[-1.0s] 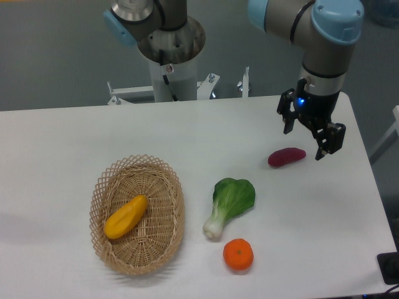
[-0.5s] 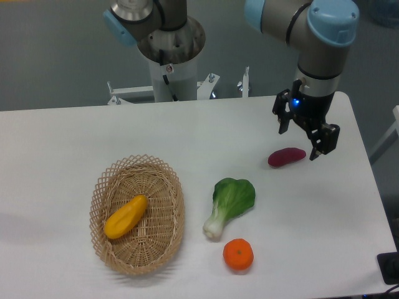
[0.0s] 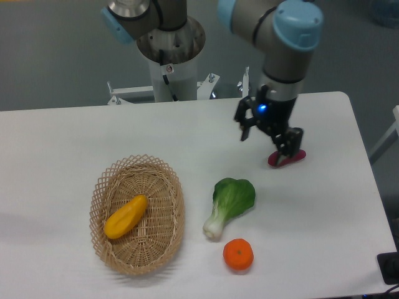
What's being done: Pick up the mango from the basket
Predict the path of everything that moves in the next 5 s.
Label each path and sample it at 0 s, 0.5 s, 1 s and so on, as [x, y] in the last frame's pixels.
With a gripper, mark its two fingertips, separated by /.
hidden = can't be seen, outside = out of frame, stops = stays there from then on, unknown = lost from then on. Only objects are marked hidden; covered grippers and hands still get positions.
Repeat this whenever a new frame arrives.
yellow mango: [126, 217] [126, 217] [126, 217] [126, 217] [126, 217] [126, 217] [126, 217] [128, 218] [127, 221] [145, 223] [193, 211]
gripper: [276, 161]/[245, 140] [222, 186]/[186, 169] [166, 218]/[130, 203] [149, 225]/[118, 208] [142, 217]/[114, 198] [144, 216]/[117, 198] [142, 218]/[119, 203] [141, 215]/[127, 206] [140, 216]/[128, 207] [155, 219]/[141, 211] [204, 209]/[189, 200]

